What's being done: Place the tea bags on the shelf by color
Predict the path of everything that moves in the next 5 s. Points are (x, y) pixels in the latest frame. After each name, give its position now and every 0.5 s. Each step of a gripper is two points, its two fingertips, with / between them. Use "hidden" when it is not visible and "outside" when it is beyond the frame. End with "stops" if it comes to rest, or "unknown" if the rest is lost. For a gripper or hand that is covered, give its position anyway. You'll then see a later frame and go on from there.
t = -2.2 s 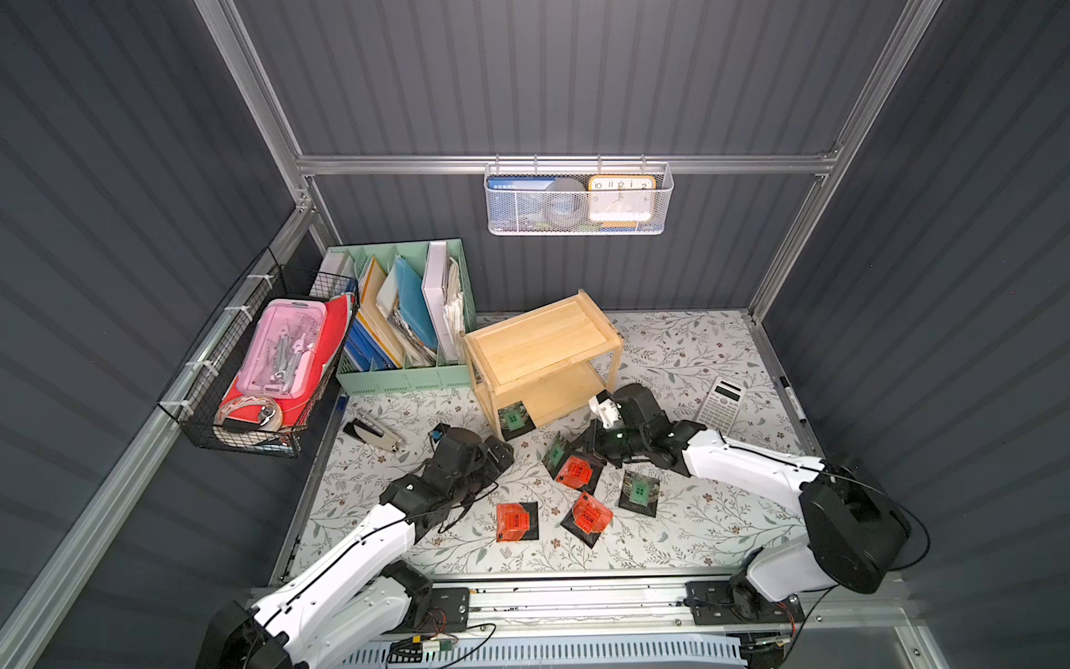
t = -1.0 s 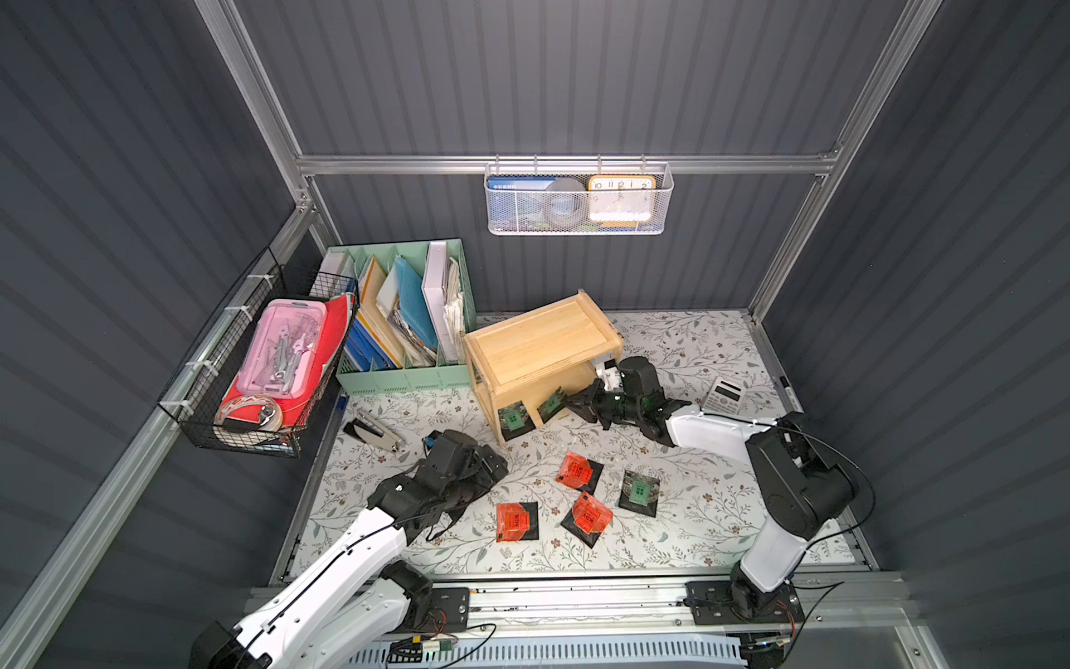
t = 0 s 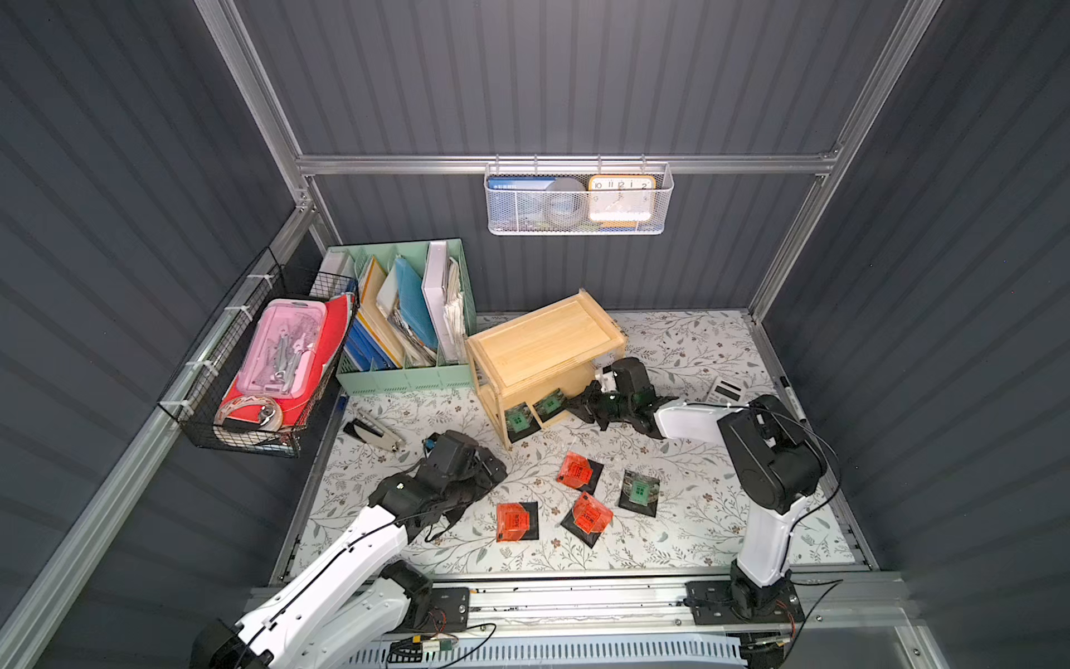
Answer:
robot's right gripper: (563, 405)/(563, 406) (564, 405)/(564, 406) (567, 405)/(567, 405) (567, 405)/(573, 412) (570, 407)/(580, 419) (576, 416)/(585, 429) (569, 430)/(575, 437) (569, 433)/(572, 436) (566, 424)/(568, 427) stops

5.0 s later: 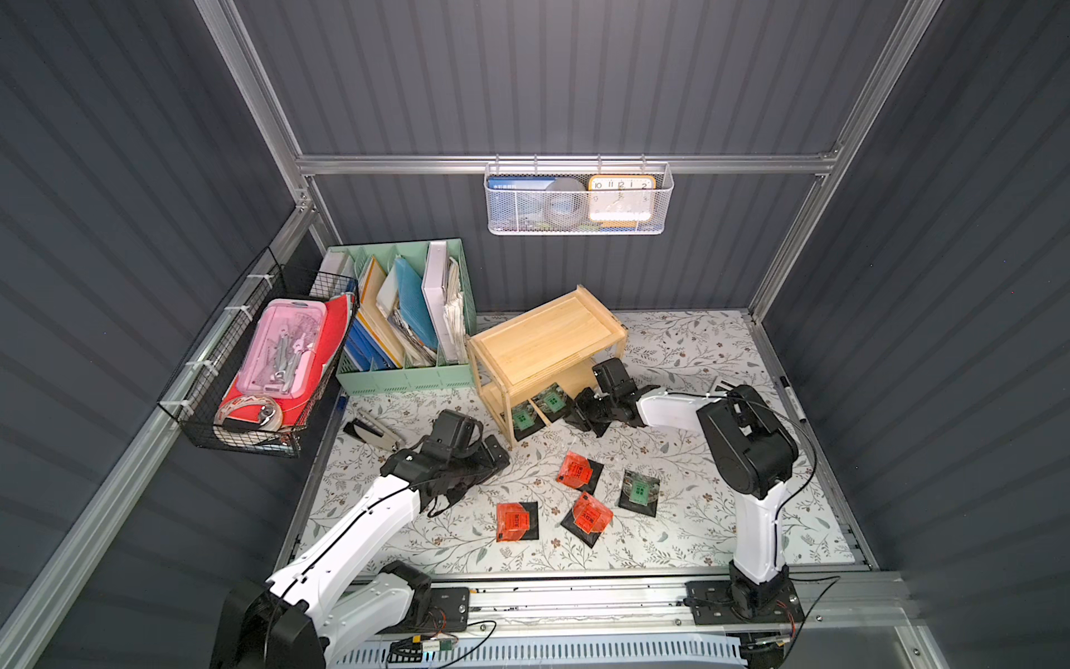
green tea bag: (639, 493) (639, 493) (639, 493) (639, 493) (639, 493) (639, 493) (639, 493) (637, 491) (631, 484) (621, 474) (619, 472)
robot's left gripper: (470, 478)/(503, 453) (472, 477)/(505, 452) (472, 477)/(505, 451) (483, 468)/(514, 444) (532, 468)/(564, 450) (568, 468)/(602, 455) (590, 468)/(622, 456) (605, 471)/(636, 461) (605, 471)/(637, 463) (598, 474)/(630, 465) (593, 464)/(625, 455)
robot's right gripper: (563, 418)/(565, 421) (562, 418)/(564, 421) (560, 420)/(562, 423) (579, 420)/(587, 429) (635, 463)/(651, 476) (657, 500)/(672, 512) (654, 500)/(666, 510) (649, 501)/(660, 511) (636, 486)/(646, 495) (630, 472)/(640, 481) (633, 462)/(644, 472)

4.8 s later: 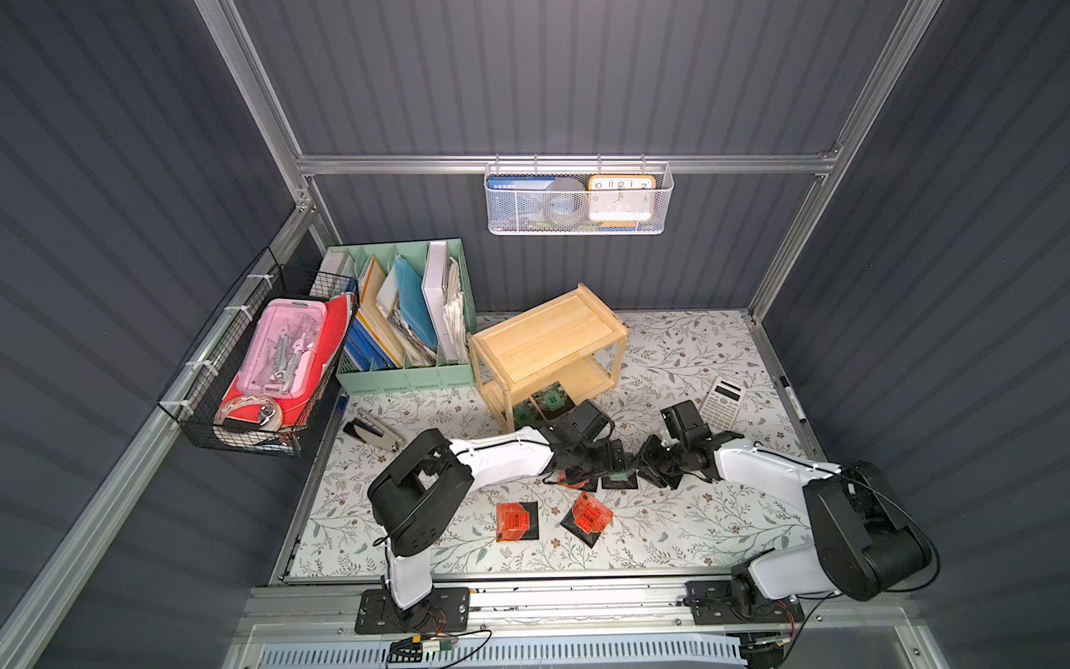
green tea bag: (619, 472) (619, 472) (619, 472) (619, 472) (618, 472) (617, 472) (617, 470) (622, 463) (619, 450) (605, 443) (598, 439)
robot's left gripper: (593, 468)/(626, 460) (600, 458)/(633, 449) (605, 458)/(636, 449) (603, 458)/(635, 449) (603, 458)/(634, 448) (603, 458)/(633, 448) (602, 457)/(633, 446) (594, 443)/(626, 429) (582, 441)/(615, 427) (568, 444)/(594, 432) (575, 437)/(591, 429)
robot's right gripper: (629, 464)/(638, 473) (641, 467)/(652, 479) (646, 479)/(657, 491) (641, 481)/(651, 493) (634, 477)/(642, 489) (630, 475)/(635, 482) (633, 479)/(633, 479) (635, 466)/(635, 467) (634, 455)/(634, 455) (619, 447)/(619, 448) (614, 442)/(614, 442)

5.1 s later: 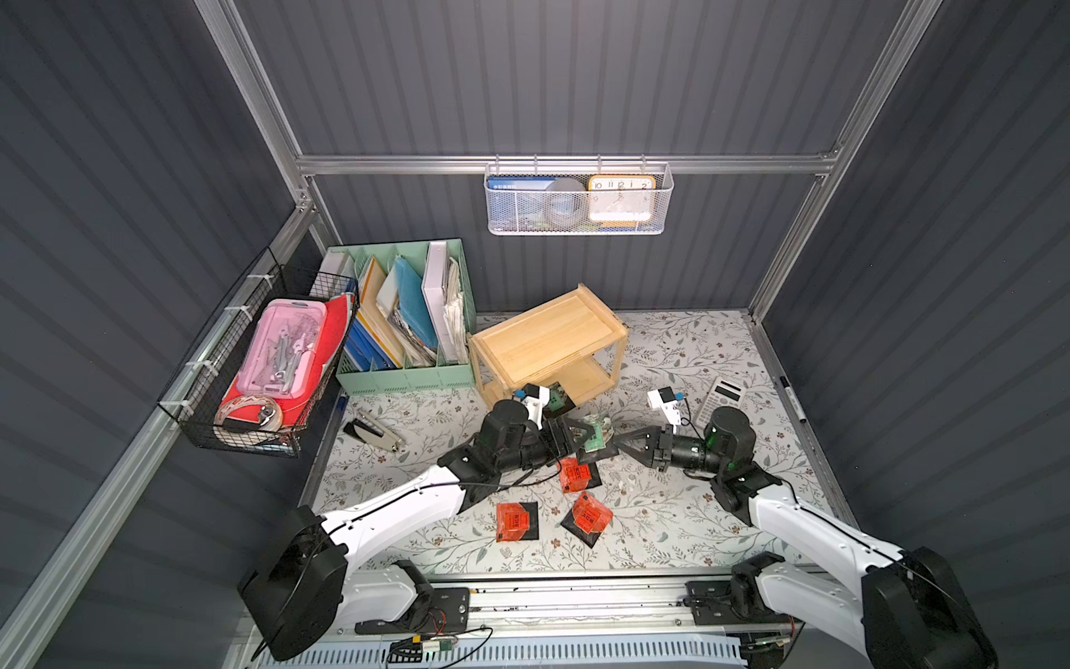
green tea bag: (597, 438) (595, 438) (595, 437) (598, 421) (600, 405) (602, 393) (604, 393) (607, 395) (622, 416) (627, 430) (611, 413)
robot's left gripper: (576, 436)/(590, 428) (579, 433)/(584, 430) (580, 429)/(580, 429) (582, 399)/(582, 398) (585, 389)/(585, 389) (588, 390)/(588, 390) (590, 390)/(590, 390) (585, 399)/(595, 384) (567, 421)/(590, 393) (552, 438)/(580, 410) (538, 448)/(570, 420)
robot's right gripper: (614, 442)/(614, 442) (615, 445)/(615, 445) (619, 439)/(621, 446) (640, 428)/(641, 439) (626, 419)/(627, 431) (616, 404)/(618, 413) (614, 402)/(615, 405) (616, 402)/(616, 403) (634, 424)/(634, 424) (636, 440)/(636, 440) (621, 414)/(621, 414)

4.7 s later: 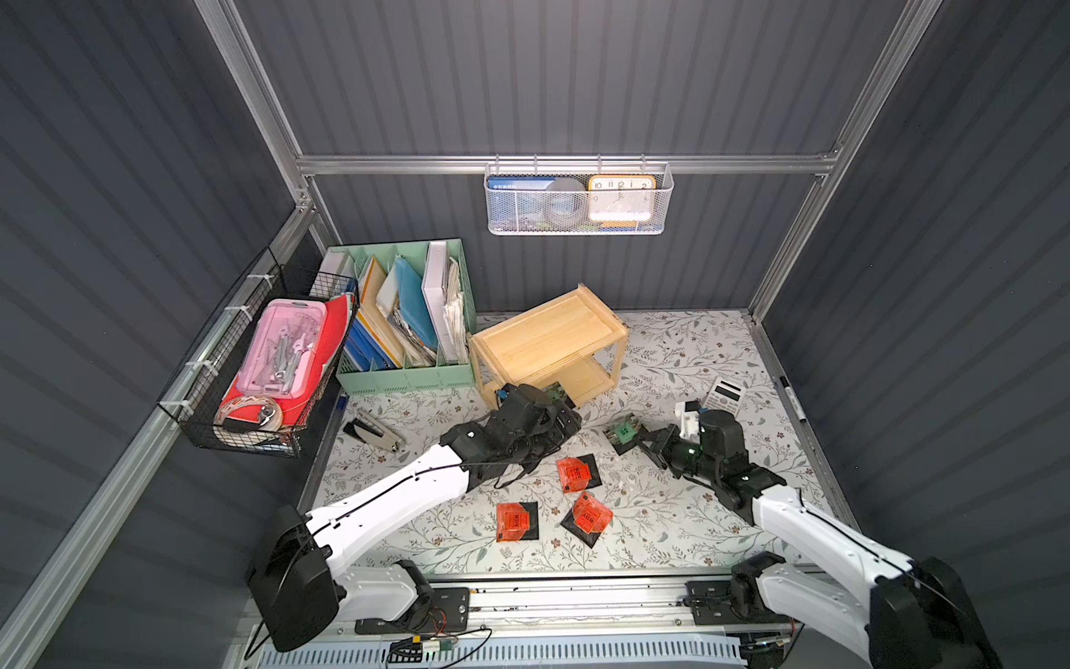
green tea bag: (625, 433) (602, 400) (594, 389) (588, 384) stops
robot's left gripper: (547, 442)/(577, 414) (527, 457)/(558, 428) (499, 468)/(530, 436) (486, 472)/(516, 438) (483, 475)/(513, 440) stops
robot's right gripper: (634, 438)/(635, 438) (611, 403)/(612, 403) (601, 388)/(601, 389) (596, 387)/(596, 387) (595, 392)/(595, 392) (592, 392)/(593, 392) (591, 390)/(592, 390) (591, 386)/(592, 390) (591, 382)/(593, 390) (594, 383)/(597, 393) (597, 389)/(602, 401)

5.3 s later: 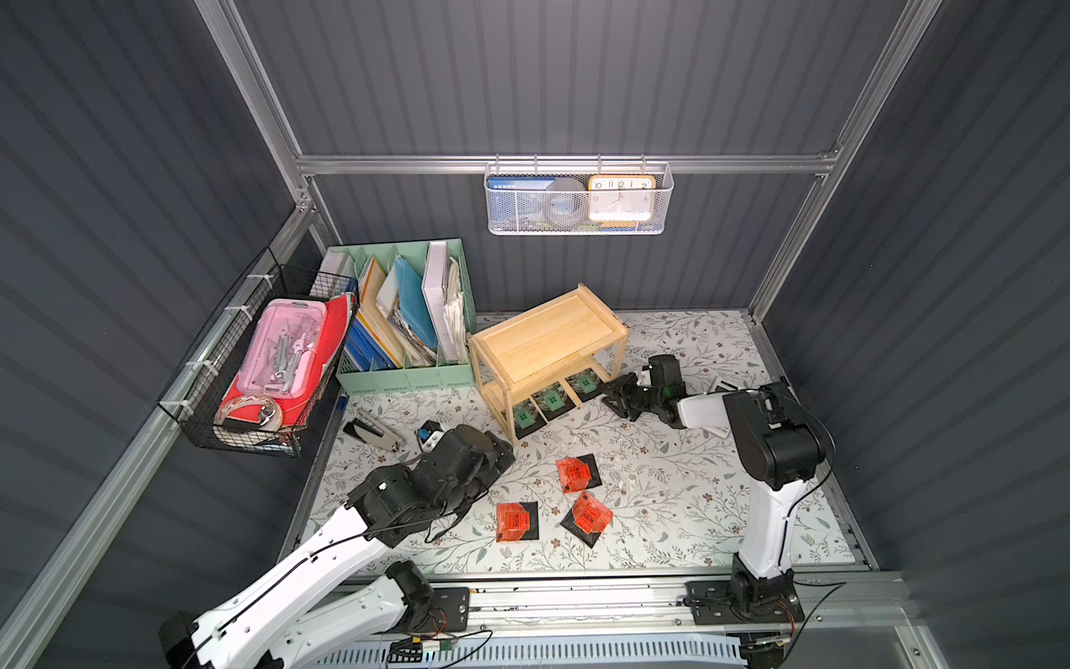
red tea bag: (518, 522) (518, 522) (518, 522) (518, 522) (518, 522) (518, 522) (520, 520) (536, 507) (550, 497) stops
robot's left gripper: (480, 480)/(509, 444) (479, 479)/(509, 444) (480, 479)/(509, 444) (494, 483)/(523, 450) (495, 505)/(526, 475) (498, 512)/(528, 482) (500, 514)/(529, 484) (515, 500)/(545, 474) (532, 479)/(564, 458) (514, 475)/(546, 451) (497, 489)/(528, 461)
robot's right gripper: (597, 388)/(601, 400) (596, 383)/(600, 395) (598, 388)/(603, 401) (612, 406)/(621, 419) (598, 471)/(616, 479) (586, 495)/(605, 501) (580, 497)/(599, 502) (573, 495)/(590, 500) (572, 496)/(590, 501) (561, 497)/(579, 502) (555, 498)/(572, 502)

